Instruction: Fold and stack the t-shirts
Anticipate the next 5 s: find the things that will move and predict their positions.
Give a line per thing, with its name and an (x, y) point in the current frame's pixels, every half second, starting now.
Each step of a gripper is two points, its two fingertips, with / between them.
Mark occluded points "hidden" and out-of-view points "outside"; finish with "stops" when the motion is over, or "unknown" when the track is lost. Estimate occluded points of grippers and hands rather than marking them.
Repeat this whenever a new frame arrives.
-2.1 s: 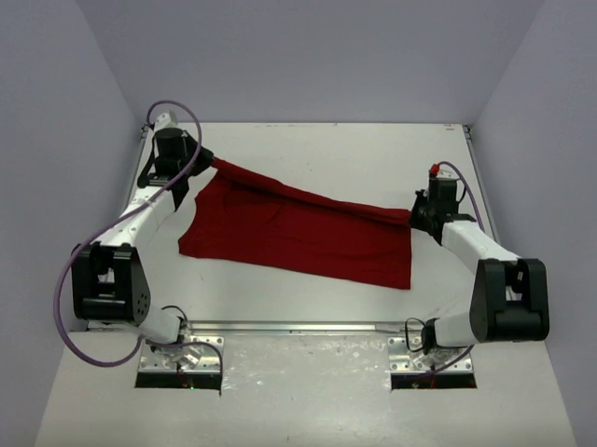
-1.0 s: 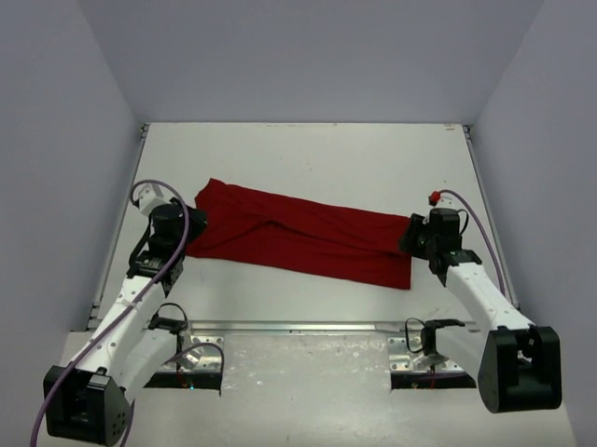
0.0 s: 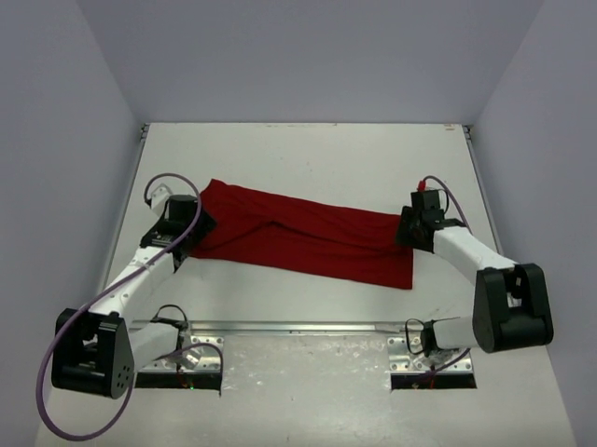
left gripper: (216, 223)/(194, 248) (255, 203)/(232, 212) (253, 209)/(231, 217) (258, 224)/(237, 234) (269, 242)/(250, 258) (272, 222)/(253, 245) (266, 197)/(244, 227) (263, 224)/(237, 253) (272, 228)/(249, 256) (281, 225)/(257, 253) (284, 228)/(262, 255)
right gripper: (396, 240)/(404, 247) (381, 246)/(401, 250) (377, 252)/(399, 256) (376, 253)/(399, 257) (375, 254)/(399, 258) (370, 255)/(394, 260) (364, 256)/(389, 261) stops

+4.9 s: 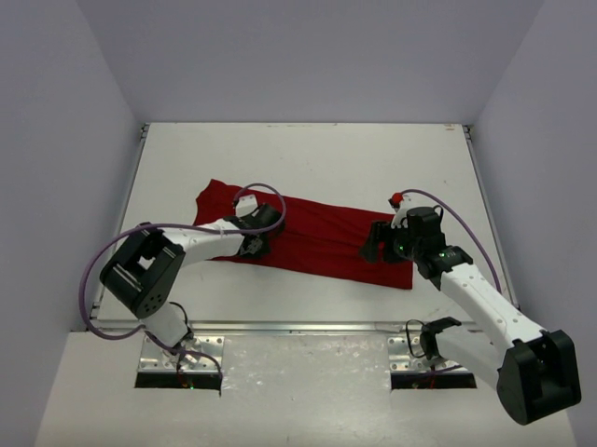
red t-shirt: (296, 236) (296, 236) (296, 236) (296, 236) (296, 236) (297, 237) (297, 237) (303, 232) (313, 222) (313, 211) (310, 213)
left gripper: (284, 228)/(262, 255) (285, 229)/(263, 255) (286, 229)/(264, 255) (288, 229)/(265, 255) (299, 238)/(276, 263) (285, 247)/(257, 274) (246, 258)/(209, 292) (255, 219)/(223, 251) (273, 168)/(246, 194) (289, 147)/(280, 161) (279, 159)/(277, 178)
right gripper: (360, 256)/(387, 261) (360, 256)/(387, 261) (360, 256)/(387, 261) (360, 256)/(387, 261) (360, 256)/(387, 261) (362, 249)/(389, 252) (365, 235)/(393, 235) (361, 246)/(391, 252) (348, 258)/(377, 273) (300, 266)/(330, 284) (287, 270)/(318, 286)

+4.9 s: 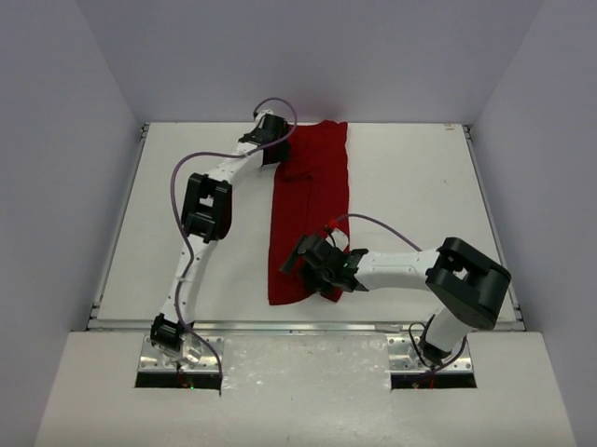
red t-shirt: (310, 213) (310, 213) (310, 213) (310, 213) (312, 226) (311, 229) (308, 212) (307, 199) (307, 196) stops
left gripper: (290, 149)/(281, 163) (249, 186)/(267, 219) (258, 242)/(275, 271) (272, 288)/(273, 295) (277, 307)/(276, 312) (272, 307)/(271, 311) (271, 274)/(269, 279) (271, 230)/(269, 234) (274, 208)/(272, 212) (277, 197)/(274, 201) (273, 171)/(279, 187)
right gripper: (283, 271)/(314, 290) (300, 269)/(330, 275) (343, 285)/(366, 286) (344, 295)/(358, 297) (359, 305)/(363, 307) (359, 305)/(363, 307) (350, 274)/(354, 276) (347, 233)/(351, 235) (340, 214)/(345, 216) (338, 203)/(343, 205) (338, 193)/(348, 195)

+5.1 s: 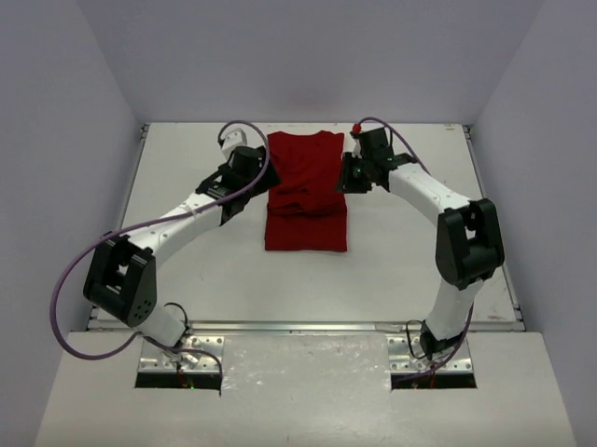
red t-shirt: (306, 192) (306, 192) (306, 192) (306, 192) (306, 192) (307, 192) (307, 192) (306, 197) (297, 210) stops
left gripper: (271, 162)/(281, 183) (293, 225)/(288, 235) (298, 215)/(291, 223) (283, 204)/(277, 213) (266, 224)/(267, 233) (280, 233)/(276, 242) (283, 239)/(278, 247) (274, 249)/(271, 256) (267, 259)/(263, 268) (257, 260)/(259, 270) (256, 265)/(257, 271)
right gripper: (338, 191)/(350, 192) (321, 215)/(329, 215) (326, 199)/(333, 200) (339, 218)/(348, 220) (344, 247)/(354, 248) (337, 246)/(347, 246) (339, 246)/(348, 246) (347, 249)/(357, 250) (358, 260)/(369, 263) (332, 267)/(351, 272) (330, 272)/(341, 275)

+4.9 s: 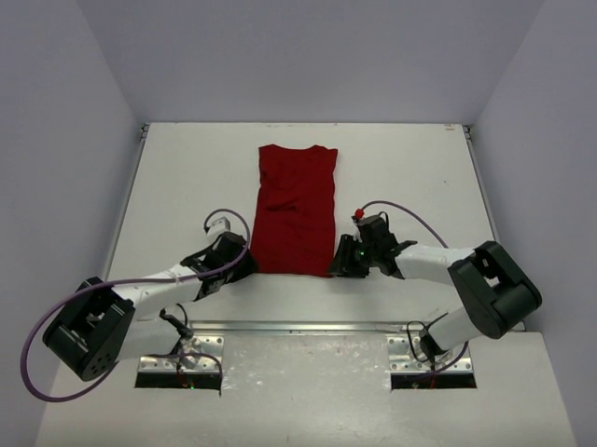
red t-shirt: (296, 210) (297, 214) (298, 234) (298, 222) (297, 214) (296, 211) (295, 208) stops
left gripper: (256, 264)/(257, 271) (258, 270)/(257, 275) (271, 294)/(269, 297) (273, 262)/(271, 267) (267, 231)/(265, 236) (260, 204)/(258, 209) (258, 189)/(255, 193) (263, 174)/(260, 178) (263, 170)/(260, 174) (246, 138)/(261, 161) (262, 171)/(271, 194)
right gripper: (329, 272)/(341, 275) (333, 275)/(339, 277) (347, 290)/(351, 292) (344, 260)/(348, 263) (341, 231)/(345, 234) (337, 204)/(341, 207) (332, 185)/(336, 188) (330, 175)/(334, 178) (328, 170)/(333, 173) (327, 170)/(352, 177) (327, 204)/(340, 205)

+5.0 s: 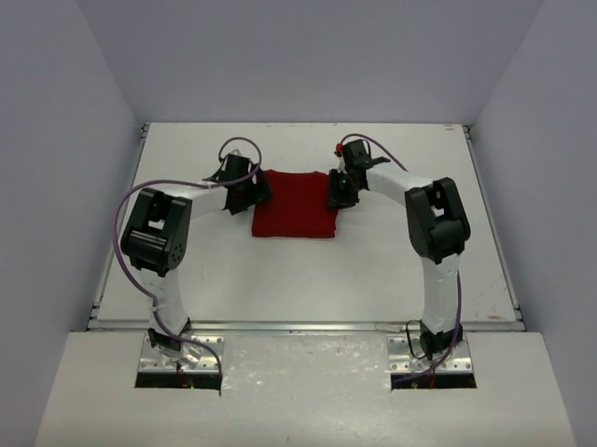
left gripper: (263, 174)/(271, 197) (263, 184)/(274, 207) (263, 174)/(264, 185) (263, 167)/(262, 176) (252, 154)/(261, 174) (257, 154)/(269, 177) (257, 154)/(270, 178) (254, 155)/(269, 179) (252, 158)/(268, 183) stops
right gripper: (327, 207)/(339, 208) (321, 197)/(347, 201) (325, 188)/(338, 189) (330, 186)/(341, 188) (329, 183)/(346, 185) (327, 184)/(340, 187) (318, 181)/(333, 182) (320, 176)/(335, 177) (331, 168)/(340, 169) (321, 164)/(328, 165) (321, 168)/(327, 170)

